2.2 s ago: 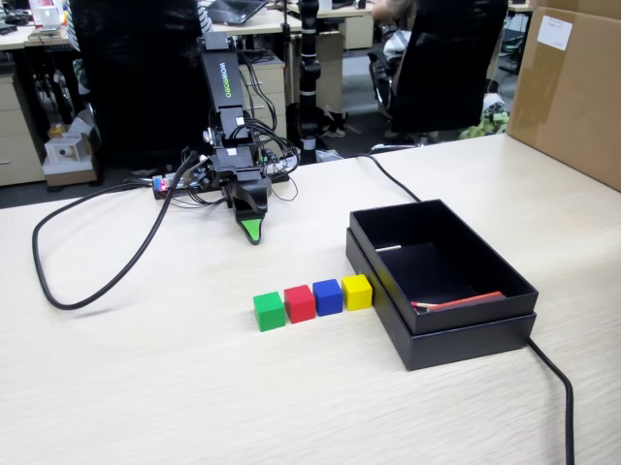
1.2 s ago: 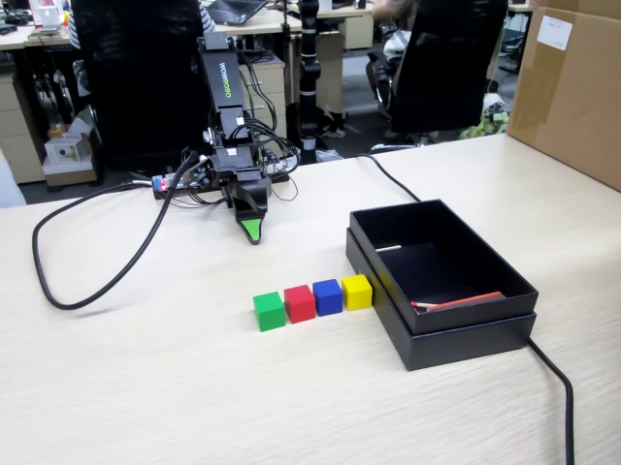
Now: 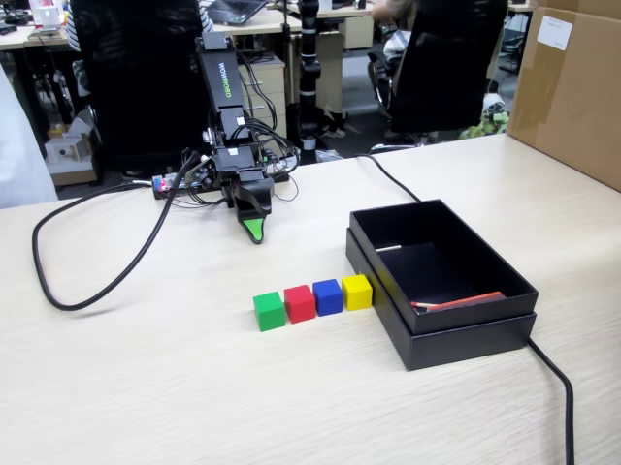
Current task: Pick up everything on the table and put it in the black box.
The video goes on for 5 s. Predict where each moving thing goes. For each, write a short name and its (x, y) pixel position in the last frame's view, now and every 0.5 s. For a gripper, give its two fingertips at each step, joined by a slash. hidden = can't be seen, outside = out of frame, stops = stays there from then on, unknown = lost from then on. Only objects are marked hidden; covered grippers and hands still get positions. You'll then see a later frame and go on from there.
green cube: (269, 311) (269, 311) (269, 311) (269, 311) (270, 312) (263, 266) (420, 209) (415, 253) (429, 272) stops
black robot gripper: (258, 242)/(265, 214) (261, 257)/(270, 244) (263, 271)/(276, 274) (266, 286)/(281, 303) (269, 310)/(275, 330) (260, 266)/(264, 284) (410, 214)/(441, 215) (405, 255)/(434, 260) (383, 236)/(425, 229) (297, 225)/(312, 221) (285, 271)/(297, 290)

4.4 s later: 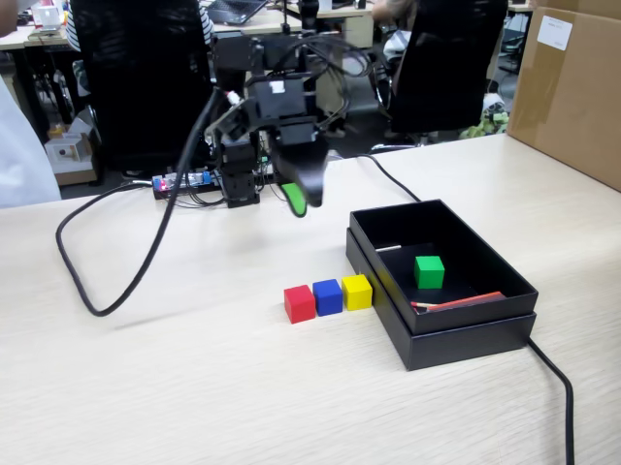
red cube: (300, 303) (300, 303) (300, 303) (298, 302) (336, 283) (375, 264) (413, 244) (418, 257) stops
black robot gripper: (301, 215)/(316, 205) (282, 264)/(295, 281) (294, 302)/(304, 325) (295, 302)/(298, 323) (331, 284)/(343, 298) (367, 265)/(388, 273) (404, 247)/(433, 249) (379, 210)/(414, 205) (321, 230)/(343, 237) (317, 276)/(330, 294) (323, 297)/(331, 316)

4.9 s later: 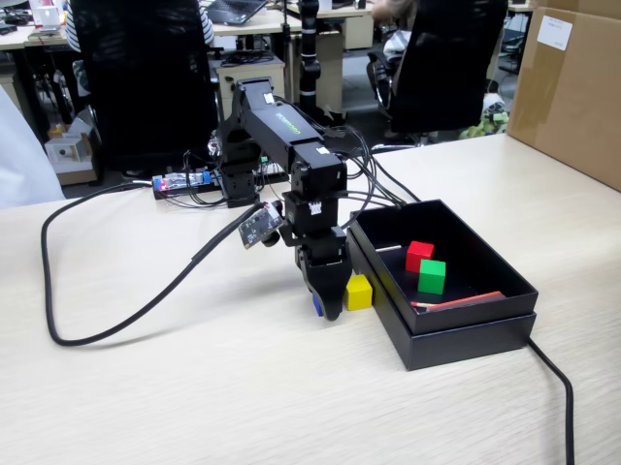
blue cube: (328, 297) (324, 284) (389, 184) (393, 224) (397, 264) stops
yellow cube: (356, 292) (356, 292) (356, 292) (356, 292) (356, 292) (356, 292) (356, 292) (356, 292) (348, 256) (394, 190) (412, 239)
black robot gripper: (324, 299)/(332, 320) (319, 287)/(327, 303) (380, 196)/(406, 197) (382, 228)/(413, 239) (383, 261)/(421, 282) (349, 227)/(375, 229) (331, 251)/(348, 266) (345, 287)/(356, 307) (337, 260)/(344, 275) (383, 201)/(408, 203) (402, 243)/(431, 247)

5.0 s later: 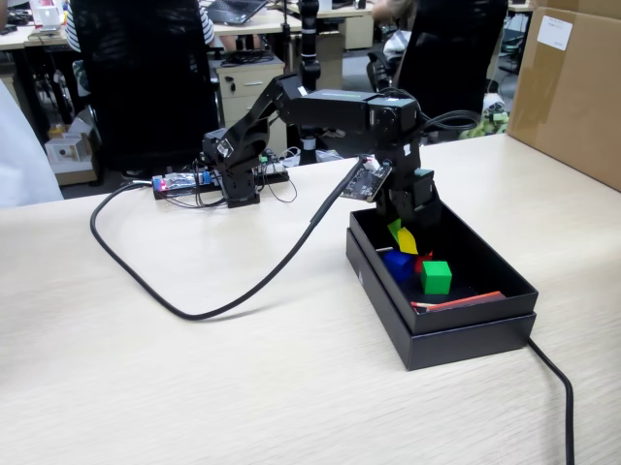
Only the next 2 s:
black robot gripper: (402, 243)/(431, 247) (377, 188)/(425, 172) (287, 209)/(308, 195) (250, 232)/(259, 210) (248, 243)/(256, 215)

